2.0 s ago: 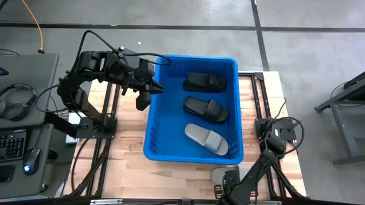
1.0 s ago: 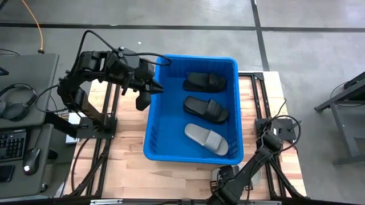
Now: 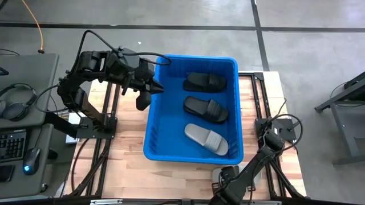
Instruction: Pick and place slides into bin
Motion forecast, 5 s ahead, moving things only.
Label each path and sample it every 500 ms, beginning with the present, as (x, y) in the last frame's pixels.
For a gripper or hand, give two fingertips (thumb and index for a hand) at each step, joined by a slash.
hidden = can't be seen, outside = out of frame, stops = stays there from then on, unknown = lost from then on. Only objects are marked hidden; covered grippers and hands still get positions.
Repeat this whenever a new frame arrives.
white slide sandal: (236, 175) (236, 175) (236, 176) (236, 176) (236, 179) (237, 182) (229, 189) (220, 197) (213, 182) (209, 130) (206, 79)
robot's left gripper: (163, 89)/(163, 92) (164, 88)/(164, 91) (164, 88)/(164, 91) (164, 88)/(164, 91) (164, 89)/(164, 92) (164, 89)/(164, 92) (164, 89)/(164, 92) (163, 89)/(163, 92) (160, 89)/(160, 92) (153, 83)/(153, 86) (152, 75)/(153, 78)
robot's right gripper: (233, 186)/(239, 186) (237, 183)/(243, 183) (239, 177)/(245, 176) (242, 178)/(248, 177) (243, 179)/(249, 179) (248, 183)/(249, 183) (242, 191)/(242, 191) (226, 198)/(226, 198) (216, 182)/(216, 182) (215, 126)/(215, 126) (217, 71)/(217, 71)

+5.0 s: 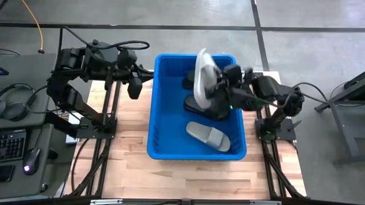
white slide sandal: (206, 79) (214, 56) (221, 38) (218, 40) (218, 40) (219, 39) (220, 38) (221, 39) (212, 57) (208, 84) (206, 112)
robot's left gripper: (152, 75)/(153, 78) (178, 70)/(180, 73) (194, 65)/(202, 77) (199, 64)/(208, 75) (200, 59)/(207, 66) (205, 61)/(208, 65) (205, 61)/(206, 62) (204, 56)/(205, 57) (192, 62)/(193, 63) (177, 94)/(178, 95) (183, 108)/(184, 109)
robot's right gripper: (217, 71)/(217, 71) (235, 39)/(235, 39) (237, 35)/(237, 35) (234, 35)/(234, 35) (234, 35)/(234, 35) (234, 35)/(234, 35) (233, 35)/(235, 35) (225, 39)/(235, 37) (230, 53)/(237, 47) (251, 63)/(254, 57) (252, 72)/(254, 66)

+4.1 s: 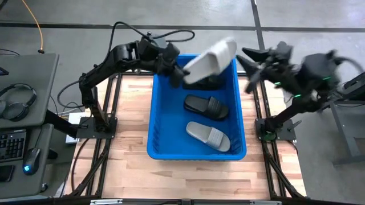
white slide sandal: (210, 61) (208, 89) (205, 118) (206, 131) (208, 133) (211, 135) (210, 135) (209, 134) stops
human hand: outside outside outside outside outside outside outside outside (1, 175)/(10, 169) (3, 175)/(10, 166) (10, 167)/(20, 158)
robot's left gripper: (189, 70)/(190, 71) (178, 98)/(178, 99) (185, 114)/(185, 114) (189, 123)/(190, 123) (193, 125)/(193, 126) (198, 127)/(198, 127) (196, 125)/(197, 126) (193, 120)/(196, 124) (192, 116)/(195, 121) (192, 115)/(194, 120) (189, 101)/(189, 103)
robot's right gripper: (236, 55)/(241, 49) (251, 65)/(254, 60) (253, 71)/(255, 66) (260, 66)/(262, 61) (260, 66)/(262, 61) (258, 67)/(260, 61) (256, 68)/(258, 63) (255, 70)/(257, 65) (255, 70)/(257, 65) (255, 71)/(257, 65) (269, 70)/(269, 64)

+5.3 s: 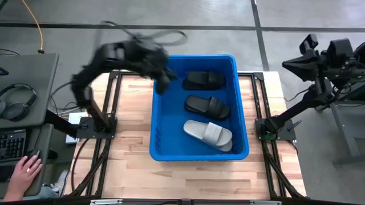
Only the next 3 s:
robot's left gripper: (179, 80)/(179, 81) (132, 54)/(132, 54) (135, 77)/(135, 77) (138, 92)/(138, 92) (139, 101)/(139, 101) (142, 107)/(142, 107) (141, 110)/(141, 110)
robot's right gripper: (279, 66)/(279, 65) (266, 70)/(266, 70) (272, 74)/(272, 74) (264, 87)/(264, 87) (255, 98)/(255, 98) (244, 108)/(244, 108) (242, 110)/(242, 110)

